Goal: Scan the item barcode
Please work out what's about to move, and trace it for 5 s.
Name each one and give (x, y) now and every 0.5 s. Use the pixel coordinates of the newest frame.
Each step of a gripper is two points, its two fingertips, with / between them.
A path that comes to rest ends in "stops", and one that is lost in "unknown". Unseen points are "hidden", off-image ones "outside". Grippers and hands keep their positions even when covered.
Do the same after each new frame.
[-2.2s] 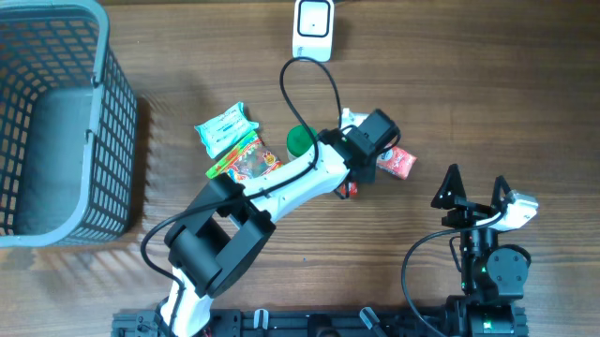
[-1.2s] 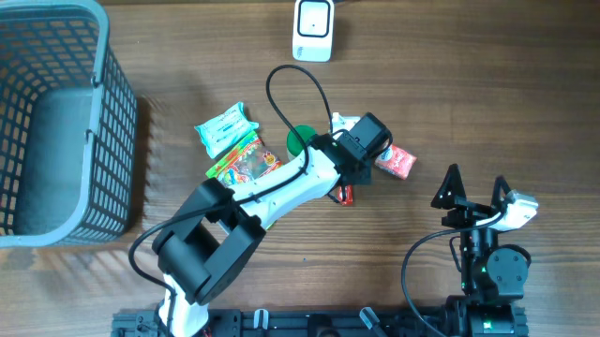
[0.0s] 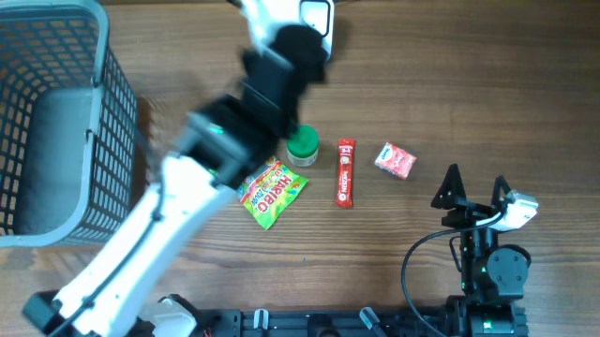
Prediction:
robot's left gripper: (279, 21)/(294, 19) outside outside outside outside outside outside outside outside outside outside
robot's right gripper: (454, 165)/(497, 176) (453, 165)/(497, 176) (450, 166)/(493, 175) (409, 191)/(442, 185) (409, 132)/(453, 134) (302, 130)/(344, 113) (285, 144)/(321, 119) (283, 164)/(315, 140) (287, 157)/(316, 138) (291, 154)/(315, 143) (297, 158)/(326, 150)

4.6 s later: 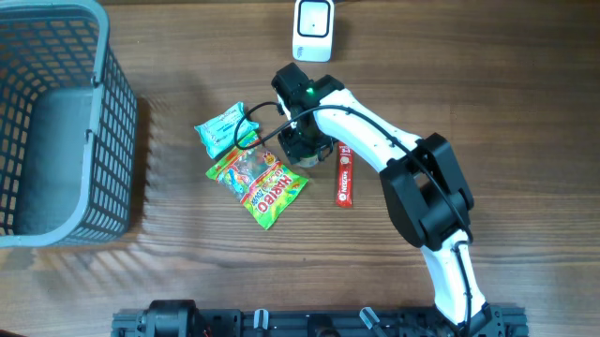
small jar with green lid: (305, 148) (312, 154) (321, 143) (323, 135) hidden hidden hidden hidden hidden hidden hidden
robot's left gripper: outside outside/(15, 259) (110, 191)/(167, 180) (155, 190)/(202, 183) (160, 191)/(207, 186) stops
robot's right gripper: (293, 157)/(318, 145) (295, 158)/(325, 153) (301, 143)/(330, 148) (306, 143)/(335, 147) (296, 50)/(326, 49) outside outside outside outside/(489, 3) outside outside

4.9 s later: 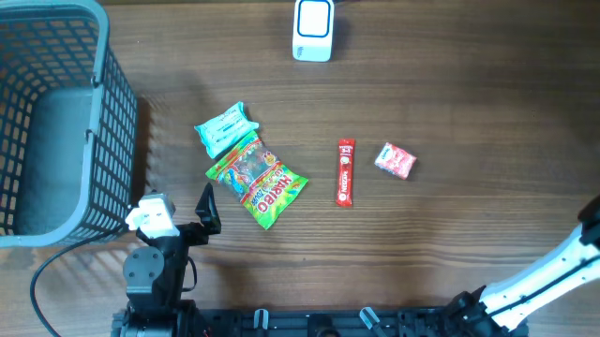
small pink packet: (396, 160) (396, 160) (395, 160) (394, 161) (406, 162) (402, 158) (389, 169) (375, 178) (358, 104) (327, 14) (311, 2)
robot's right gripper: outside (464, 56)/(501, 88) (387, 150)/(422, 169) (383, 146)/(418, 166) (403, 150)/(431, 171) (420, 161)/(420, 162) (393, 159)/(394, 159) (380, 184)/(380, 184) (369, 96)/(369, 96) (341, 3)/(342, 2) outside

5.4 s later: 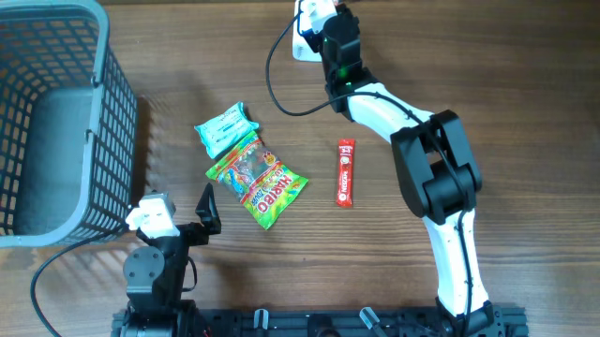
red Nescafe stick sachet: (345, 172) (345, 172) (345, 172) (345, 172) (345, 172) (345, 174) (312, 190) (270, 168) (250, 141) (239, 127) (244, 122)
robot's right gripper: outside outside (598, 90)/(598, 91) (522, 56)/(571, 73) (326, 156)/(367, 153) (335, 172)/(358, 167) (327, 196)/(327, 196) (257, 159)/(257, 159) (244, 130)/(243, 130) (229, 121)/(229, 121) (241, 118)/(241, 117)

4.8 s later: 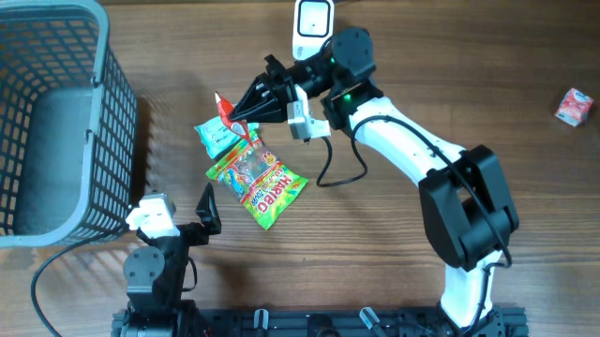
red Nescafe stick sachet: (232, 119) (262, 127) (277, 106) (282, 66) (319, 37) (484, 46) (566, 146) stops
green Haribo candy bag: (257, 180) (257, 180) (257, 180) (257, 180) (257, 180) (257, 180) (257, 180) (257, 180) (257, 180) (260, 174) (286, 175)
robot's right gripper: (232, 121)/(232, 121) (272, 134)/(272, 133) (296, 95)/(296, 95) (285, 16)/(285, 16) (294, 39)/(295, 40) (503, 41)/(503, 41) (567, 116)/(577, 143) (354, 91)/(393, 97) (237, 193)/(264, 161) (254, 170)/(260, 165) (324, 121)/(326, 123)

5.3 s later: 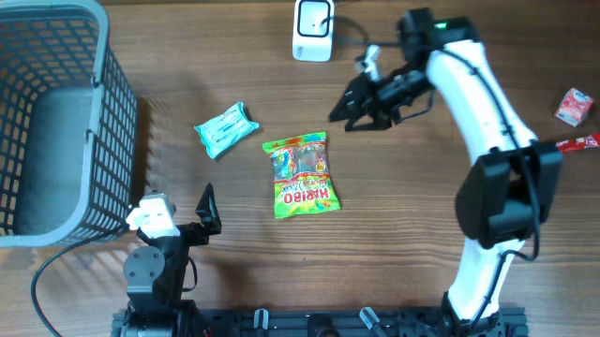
green Haribo candy bag: (302, 175) (302, 175) (281, 168) (256, 154) (248, 134) (247, 120) (250, 116) (263, 105) (271, 51) (279, 27) (284, 27)
robot's right gripper: (325, 121)/(345, 130) (288, 170)/(329, 165) (292, 176)/(294, 176) (249, 148)/(248, 147) (234, 121)/(234, 119) (234, 119)/(233, 117) (242, 115)/(242, 113) (259, 118)/(260, 119) (276, 18)/(277, 19) (297, 16)/(297, 18) (301, 17)/(302, 19)

